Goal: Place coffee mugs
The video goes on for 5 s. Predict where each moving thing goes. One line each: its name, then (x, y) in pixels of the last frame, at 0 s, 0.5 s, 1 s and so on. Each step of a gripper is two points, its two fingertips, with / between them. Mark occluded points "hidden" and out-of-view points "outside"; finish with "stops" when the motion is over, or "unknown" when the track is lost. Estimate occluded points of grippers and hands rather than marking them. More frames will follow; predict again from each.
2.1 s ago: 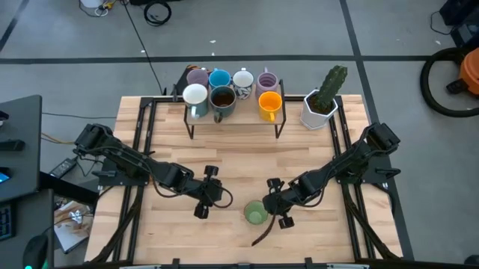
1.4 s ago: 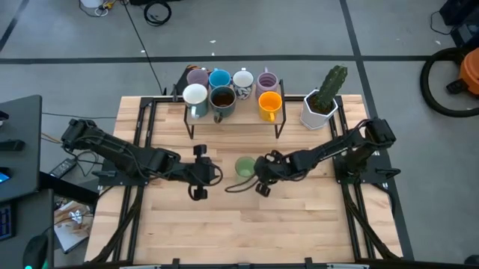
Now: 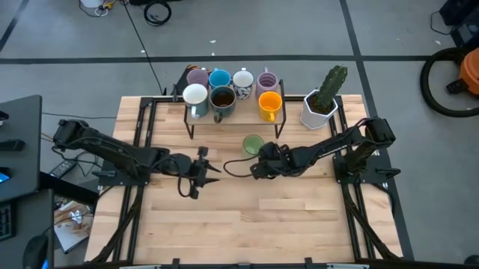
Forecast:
light green mug: (253, 146) (248, 141) (242, 135) (244, 121) (246, 110) (247, 107) (247, 105) stops
robot's left gripper: (222, 173)/(221, 179) (202, 165)/(201, 172) (197, 162)/(197, 169) (198, 163)/(197, 170) (197, 169)/(196, 176) stops
robot's right gripper: (259, 158)/(262, 157) (250, 152)/(253, 150) (243, 147)/(246, 146) (248, 134)/(251, 133) (248, 124)/(251, 123) (249, 120)/(252, 120) (247, 120)/(252, 120) (242, 120)/(250, 118) stops

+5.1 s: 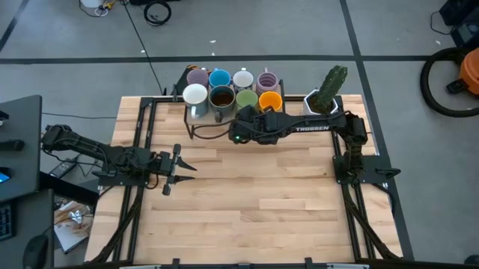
robot's left gripper: (197, 171)/(195, 178) (197, 171)/(195, 178) (196, 175)/(194, 181) (193, 170)/(191, 177) (193, 163)/(192, 170) (186, 165)/(184, 172) (182, 163)/(180, 170) stops
robot's right gripper: (243, 122)/(251, 117) (246, 122)/(254, 116) (247, 121)/(255, 116) (251, 133)/(258, 127) (254, 143)/(256, 138) (276, 131)/(278, 128) (278, 136)/(278, 133) (292, 142)/(289, 138) stops

